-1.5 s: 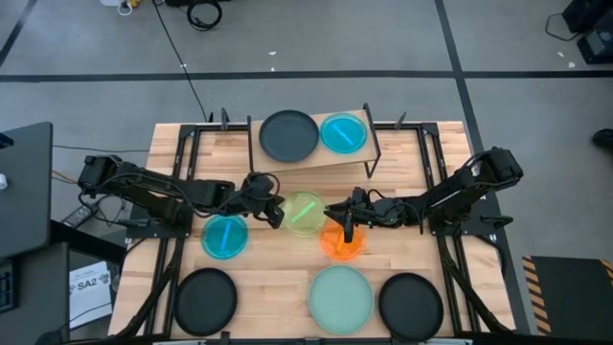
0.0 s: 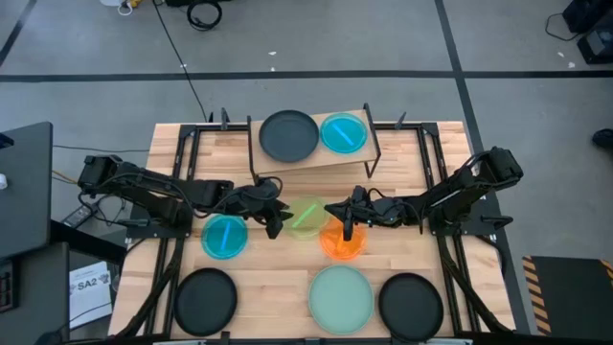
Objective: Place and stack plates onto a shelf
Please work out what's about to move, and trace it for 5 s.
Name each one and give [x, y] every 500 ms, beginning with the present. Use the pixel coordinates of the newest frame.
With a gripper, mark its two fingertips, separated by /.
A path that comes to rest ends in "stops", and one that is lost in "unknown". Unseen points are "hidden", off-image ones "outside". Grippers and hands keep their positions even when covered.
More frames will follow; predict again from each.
translucent green plate: [306, 218] [309, 197] [312, 176] [325, 152] [340, 128] [343, 125] [342, 127] [342, 128] stops
robot's left gripper: [289, 207]/[293, 214] [283, 200]/[286, 208] [263, 197]/[266, 205] stops
robot's right gripper: [325, 207]/[325, 206] [325, 205]/[325, 205] [331, 177]/[331, 177] [353, 138]/[353, 138] [364, 117]/[364, 117] [362, 120]/[362, 120] [361, 121]/[362, 121] [361, 121]/[362, 121] [359, 121]/[363, 121] [356, 114]/[362, 113] [360, 108]/[369, 104]

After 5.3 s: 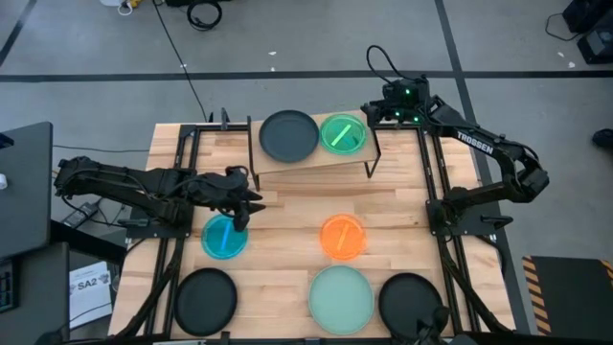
black plate: [206, 302] [206, 302] [206, 302] [206, 302] [206, 302] [206, 302] [206, 302] [208, 303] [212, 304] [216, 306] [228, 301]
robot's left gripper: [262, 197]/[265, 206] [246, 201]/[249, 210] [238, 206]/[242, 213] [228, 242]/[231, 251] [222, 259]/[223, 269] [221, 264]/[221, 274] [221, 264]/[221, 274] [221, 268]/[221, 277] [221, 272]/[221, 274] stops
robot's right gripper: [360, 108]/[369, 104] [360, 120]/[368, 115] [354, 130]/[361, 124] [349, 154]/[353, 145] [344, 184]/[345, 173] [344, 200]/[344, 187] [345, 207]/[344, 194] stops

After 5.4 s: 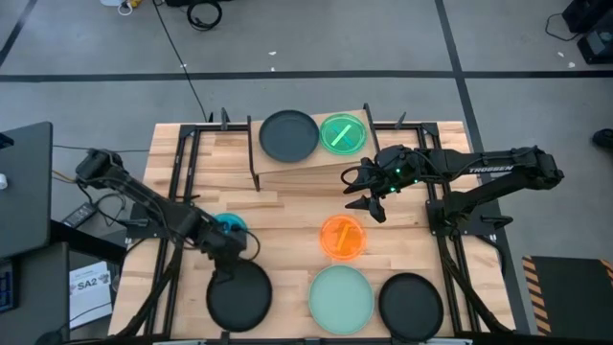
black plate: [239, 296] [273, 252] [300, 201] [296, 146] [285, 126] [284, 126] [284, 128] [285, 130] [287, 133] stops
robot's left gripper: [235, 263]/[235, 264] [262, 234]/[262, 234] [282, 185]/[282, 186] [273, 144]/[274, 144] [262, 129]/[263, 129] [257, 129]/[258, 129] [256, 129]/[258, 129] [257, 126]/[260, 125] stops

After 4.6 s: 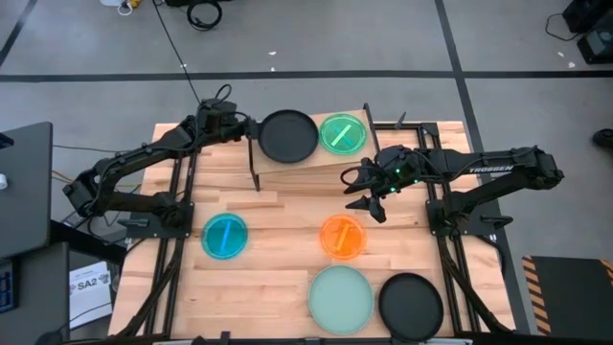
robot's left gripper: [255, 125]/[262, 125] [256, 124]/[264, 126] [271, 127]/[277, 132] [283, 148]/[288, 156] [287, 161]/[291, 170] stops
robot's right gripper: [346, 208]/[345, 194] [353, 214]/[353, 201] [363, 225]/[363, 212] [379, 253]/[377, 239] [395, 272]/[393, 259] [402, 282]/[399, 269] [403, 280]/[401, 268] [404, 277]/[402, 267] [404, 275]/[403, 269] [404, 272]/[404, 271] [407, 275]/[407, 274]

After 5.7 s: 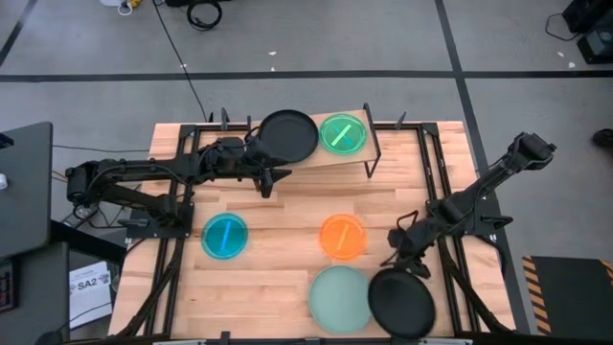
black plate: [401, 303] [376, 260] [350, 217] [325, 173] [308, 149] [291, 125] [287, 123] [287, 126] [287, 129] [288, 130] [288, 134]
robot's left gripper: [287, 162]/[291, 171] [287, 162]/[291, 170] [287, 163]/[291, 172] [282, 173]/[286, 181] [283, 204]/[284, 215] [282, 215]/[282, 228] stops
robot's right gripper: [393, 272]/[393, 272] [360, 222]/[360, 221] [347, 184]/[347, 184] [347, 151]/[347, 151] [330, 122]/[331, 121] [312, 101]/[313, 101] [308, 111]/[308, 111] [307, 111]/[308, 111] [307, 111]/[308, 110] stops

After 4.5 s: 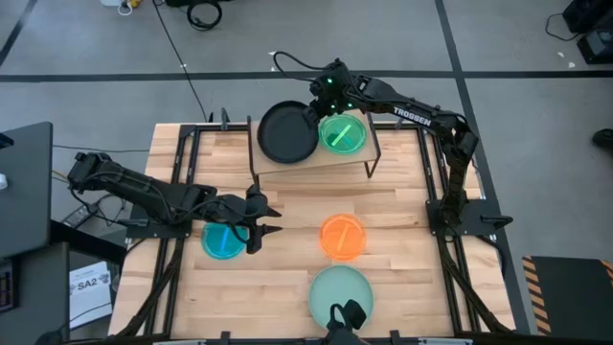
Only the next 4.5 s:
robot's left gripper: [281, 215]/[282, 227] [281, 215]/[282, 227] [281, 215]/[282, 227] [281, 215]/[282, 227] [281, 215]/[282, 227] [281, 215]/[282, 227] [281, 215]/[282, 227] [262, 207]/[264, 218] [242, 200]/[245, 211] [216, 198]/[221, 208]
robot's right gripper: [306, 111]/[308, 109] [303, 111]/[309, 106] [303, 111]/[310, 105] [306, 115]/[313, 110] [316, 117]/[322, 111] [335, 142]/[338, 133] [353, 186]/[354, 177] [354, 223]/[353, 213] [351, 235]/[349, 225] [355, 233]/[353, 224]

